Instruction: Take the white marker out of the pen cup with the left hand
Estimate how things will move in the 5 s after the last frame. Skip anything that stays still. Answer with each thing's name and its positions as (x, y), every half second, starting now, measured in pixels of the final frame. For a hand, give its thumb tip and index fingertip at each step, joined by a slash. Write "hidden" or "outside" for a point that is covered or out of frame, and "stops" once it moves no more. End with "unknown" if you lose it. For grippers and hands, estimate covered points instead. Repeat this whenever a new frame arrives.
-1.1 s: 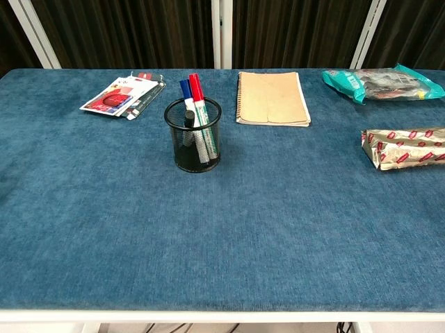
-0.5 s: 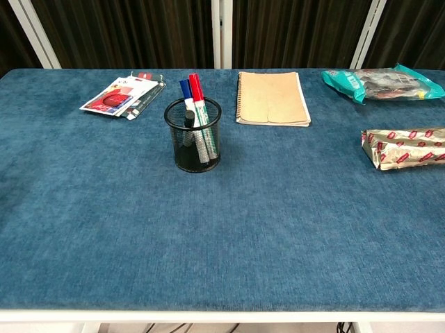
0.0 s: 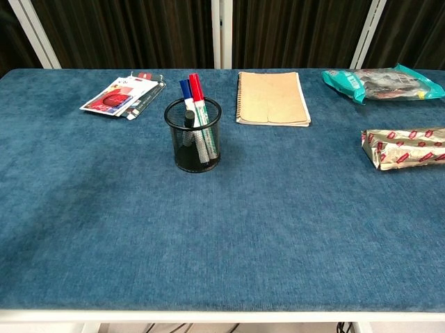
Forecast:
white marker with black cap: (188, 129) (188, 129) (188, 129) (189, 129) (189, 128) (188, 127) (185, 110) (154, 79) (114, 91) (117, 154) (120, 160)
left robot hand: outside (103, 114)/(135, 65) (159, 122)/(183, 94) (179, 128)/(196, 107) (186, 128)/(196, 113) (188, 124)/(193, 112) (185, 104)/(189, 91) (147, 66)/(150, 53) (91, 71)/(98, 52) (76, 126)/(96, 89) outside

